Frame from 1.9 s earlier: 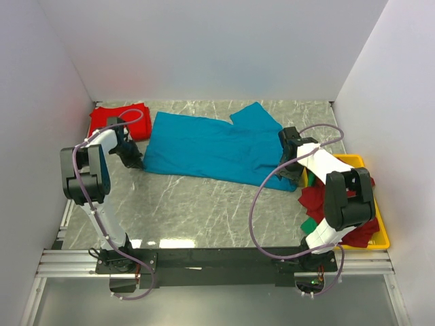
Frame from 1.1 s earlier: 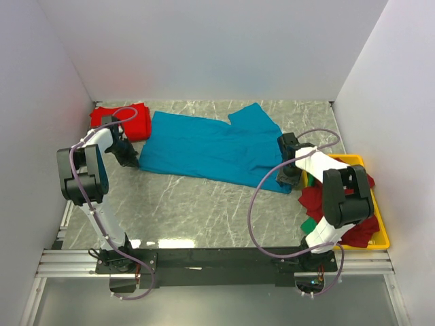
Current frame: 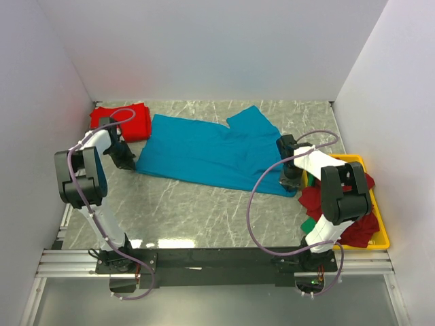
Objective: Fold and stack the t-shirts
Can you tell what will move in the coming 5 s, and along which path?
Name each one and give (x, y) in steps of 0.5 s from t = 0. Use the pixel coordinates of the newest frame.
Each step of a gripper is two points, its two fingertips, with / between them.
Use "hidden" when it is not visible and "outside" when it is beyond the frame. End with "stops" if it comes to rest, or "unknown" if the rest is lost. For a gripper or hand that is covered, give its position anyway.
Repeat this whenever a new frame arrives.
teal t-shirt: (218, 151) (220, 153) (220, 153) (220, 154) (217, 165) (216, 181) (216, 187) (216, 188) (215, 190) (214, 196) (214, 196)
robot's left gripper: (135, 170)/(136, 169) (128, 156)/(140, 149) (158, 151)/(169, 145) (159, 158)/(170, 151) (154, 173)/(166, 165) (147, 191)/(160, 183) (146, 166)/(159, 158) (151, 178)/(164, 170) (148, 184)/(162, 177) (146, 189)/(160, 181) (143, 158)/(158, 150)
robot's right gripper: (289, 191)/(289, 191) (282, 164)/(292, 167) (258, 162)/(266, 164) (255, 172)/(262, 174) (253, 183)/(260, 185) (253, 202)/(260, 204) (253, 187)/(261, 189) (250, 192)/(258, 194) (250, 194)/(258, 195) (249, 200)/(257, 202) (251, 163)/(258, 165)

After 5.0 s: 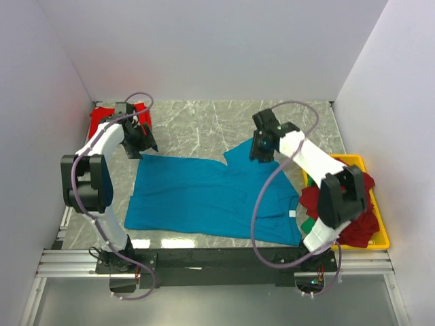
teal t-shirt: (214, 196) (214, 196) (214, 196) (214, 196) (214, 196) (214, 196) (214, 196) (214, 193) (215, 180) stops
robot's left gripper: (143, 158)/(158, 150) (143, 154)/(157, 147) (142, 154)/(156, 147) (139, 154)/(153, 147) (137, 156)/(149, 150) (141, 155)/(146, 153) (143, 156)/(144, 155) (144, 151)/(144, 151) (148, 138)/(148, 138) (150, 140)/(150, 140) (145, 146)/(145, 146)
robot's right gripper: (252, 160)/(259, 162) (259, 139)/(265, 140) (253, 139)/(259, 140) (251, 138)/(257, 139) (253, 139)/(253, 139) (253, 140)/(253, 140) (253, 140)/(253, 140) (255, 137)/(255, 137) (258, 118)/(258, 118) (260, 129)/(260, 129) (260, 148)/(260, 148)

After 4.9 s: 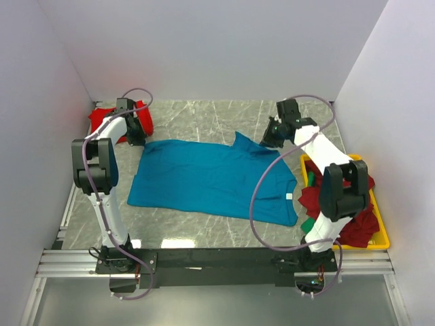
teal t-shirt: (214, 179) (211, 183) (211, 188) stops
robot's left gripper: (145, 144)/(145, 144) (141, 150)/(141, 150) (135, 153)/(135, 153) (133, 158)/(133, 158) (122, 165)/(135, 159) (143, 154)/(157, 148) (149, 161)/(162, 154) (149, 162)/(162, 155) stops
robot's right gripper: (260, 144)/(260, 144) (261, 162)/(261, 162) (265, 171)/(265, 171) (265, 181)/(265, 181) (266, 203)/(270, 205) (243, 188)/(249, 188) (230, 202)/(235, 201) (236, 203)/(236, 203) (247, 195)/(248, 195) (234, 184)/(238, 183) (228, 194)/(231, 194)

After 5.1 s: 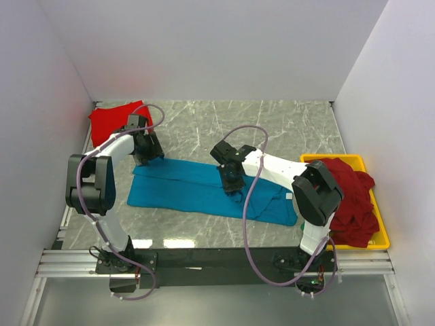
robot's right gripper: (228, 195)/(231, 194) (232, 200)/(236, 199) (236, 201)/(238, 200) (238, 200)/(238, 200) (229, 196)/(229, 196) (222, 201)/(223, 201) (232, 201)/(241, 200) (248, 219)/(258, 219) (249, 220)/(258, 221) (256, 222)/(256, 222) (253, 209)/(262, 210)

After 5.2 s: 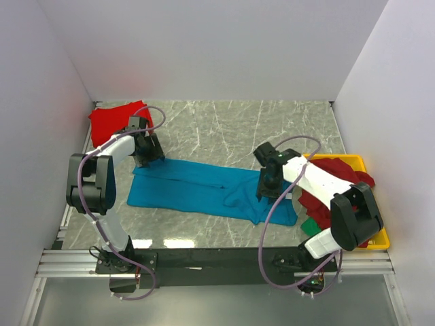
teal t-shirt: (211, 190) (212, 187) (212, 182) (212, 176) (211, 173) (211, 175) (211, 179) (212, 183) (216, 185) (222, 188) (233, 193)
robot's left gripper: (151, 166)/(164, 160) (151, 167)/(164, 161) (146, 170)/(159, 163) (142, 166)/(156, 160) (156, 165)/(170, 159) (155, 176)/(168, 169) (157, 189)/(171, 182) (163, 196)/(176, 189) (170, 212)/(184, 205) (190, 226)/(204, 219) (214, 237)/(232, 233)
robot's right gripper: (259, 201)/(268, 203) (266, 194)/(273, 196) (264, 169)/(270, 171) (264, 144)/(271, 146) (258, 148)/(265, 150) (253, 162)/(259, 164) (252, 164)/(258, 166) (250, 157)/(257, 158) (246, 152)/(253, 154) (243, 150)/(250, 152) (243, 149)/(249, 151)

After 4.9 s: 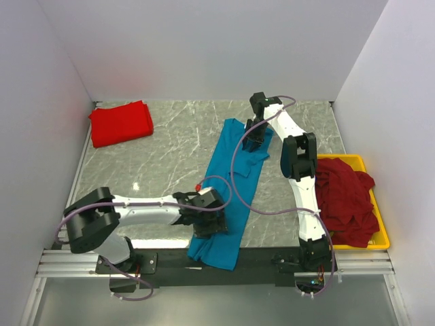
robot's left gripper: (211, 236)/(228, 232) (214, 236)/(234, 231) (192, 242)/(212, 237) (192, 242)/(210, 239) (191, 242)/(209, 241) (189, 245)/(206, 243) (192, 246)/(209, 244) (193, 251)/(209, 249) (198, 258)/(207, 256) (205, 260)/(205, 260) (201, 255)/(201, 255)
robot's right gripper: (242, 149)/(249, 151) (245, 146)/(252, 149) (250, 161)/(257, 163) (247, 241)/(255, 242) (238, 260)/(247, 262) (239, 265)/(248, 267) (242, 267)/(251, 270) (244, 270)/(244, 270) (246, 269)/(247, 269) (249, 269)/(249, 269) (251, 270)/(251, 270)

